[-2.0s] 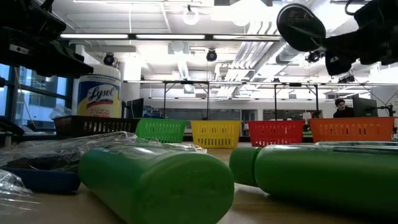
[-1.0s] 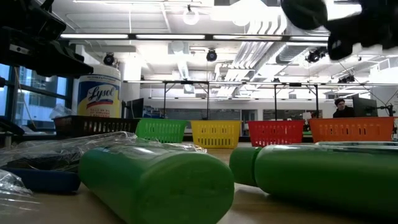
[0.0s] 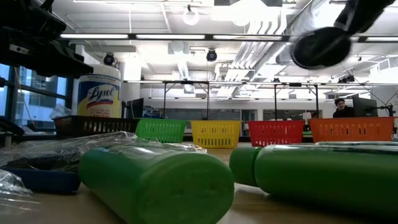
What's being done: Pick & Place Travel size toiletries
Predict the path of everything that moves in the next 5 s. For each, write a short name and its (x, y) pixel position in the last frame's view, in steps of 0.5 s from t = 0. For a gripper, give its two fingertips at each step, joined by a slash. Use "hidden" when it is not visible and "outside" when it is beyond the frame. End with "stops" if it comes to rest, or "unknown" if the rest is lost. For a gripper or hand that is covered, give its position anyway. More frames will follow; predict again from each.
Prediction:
black hairbrush in plastic wrap: (322, 48) (346, 73) (349, 90) (349, 103) (349, 111) (353, 116) (356, 119) (356, 119) (356, 122) (355, 129) (356, 129)
robot's right gripper: (350, 36)/(349, 36) (374, 54)/(374, 54) (375, 76)/(375, 76) (373, 87)/(373, 87) (370, 98)/(369, 98) (377, 104)/(370, 101) (372, 102)/(359, 97) (353, 94)/(352, 94) (361, 125)/(360, 125) (357, 136)/(357, 136) (353, 126)/(353, 126)

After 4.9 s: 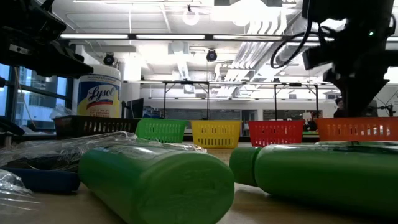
robot's right gripper: (349, 123)/(349, 123) (361, 141)/(361, 141) (352, 126)/(352, 126) outside (331, 5)/(331, 5) (326, 25)/(326, 25) (326, 30)/(326, 30) (325, 45)/(325, 45) (327, 44)/(327, 44) stops

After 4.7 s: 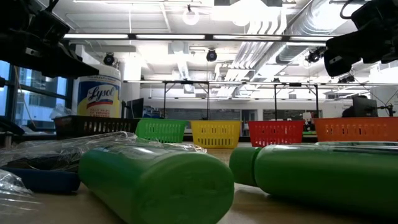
robot's left gripper: (95, 75)/(95, 75) (95, 75)/(95, 75) (95, 75)/(95, 75) (95, 75)/(95, 75) (95, 74)/(95, 74) (98, 66)/(98, 66) (95, 49)/(95, 49) (101, 55)/(101, 55) (101, 64)/(101, 64) (100, 67)/(100, 67) (100, 67)/(100, 67)
robot's right gripper: (329, 41)/(329, 41) (329, 41)/(329, 41) (330, 43)/(329, 44) (330, 45)/(330, 45) (330, 45)/(330, 45) (333, 42)/(333, 43) (333, 45)/(332, 45) (310, 39)/(310, 39) (341, 76)/(341, 76) (357, 97)/(334, 113) outside/(362, 152)

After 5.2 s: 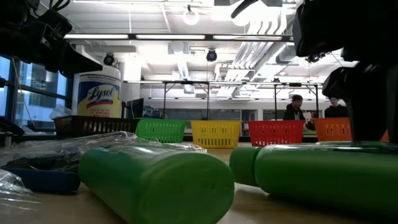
green bottle: (353, 156) (348, 155) (302, 107) (289, 23) (303, 32) (310, 42) (305, 46) (269, 49) (224, 72) (216, 103) (216, 115)
robot's right gripper: outside/(363, 154) (392, 181)/(356, 174) (335, 135)/(323, 138) (278, 12)/(273, 25) (307, 32)/(301, 42) (314, 45)/(307, 54) (314, 49)/(307, 57) (273, 46)/(272, 54) (221, 74)/(225, 80) (215, 107)/(222, 110) (214, 120)/(220, 123)

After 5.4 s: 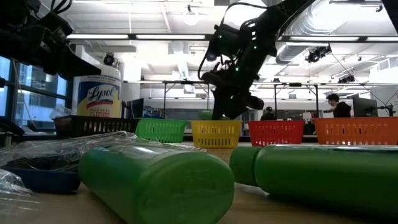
green bottle: (216, 118) (221, 133) (222, 135) (223, 138) stops
yellow basket: (216, 134) (222, 134) (223, 134) stops
red basket: (275, 134) (282, 134) (284, 134) (286, 134) stops
robot's right gripper: (213, 122)/(219, 125) (213, 131)/(220, 133) (207, 127)/(219, 132) (205, 110)/(217, 114) (207, 100)/(210, 103) (226, 111)/(225, 110) (228, 122)/(227, 121) (225, 134)/(225, 133) (221, 134)/(222, 133) (221, 132)/(220, 132) (205, 64)/(204, 71)

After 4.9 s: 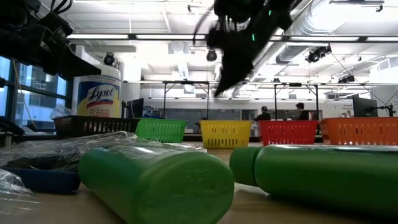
robot's left gripper: (99, 71)/(99, 71) (97, 76)/(97, 76) (101, 64)/(101, 64) (101, 64)/(101, 64) (103, 55)/(103, 55) (121, 45)/(121, 45) (100, 39)/(97, 36) (91, 110)/(45, 98) (58, 160)/(5, 161) (45, 188)/outside (15, 208)/(5, 211)
robot's right gripper: (212, 94)/(212, 97) outside/(248, 6) (319, 3)/(319, 4) (328, 20)/(327, 21) (326, 35)/(326, 35) (323, 39)/(323, 39) (328, 35)/(327, 35) (328, 35)/(328, 35) (329, 36)/(329, 36) (330, 40)/(329, 40) (329, 40)/(329, 40)

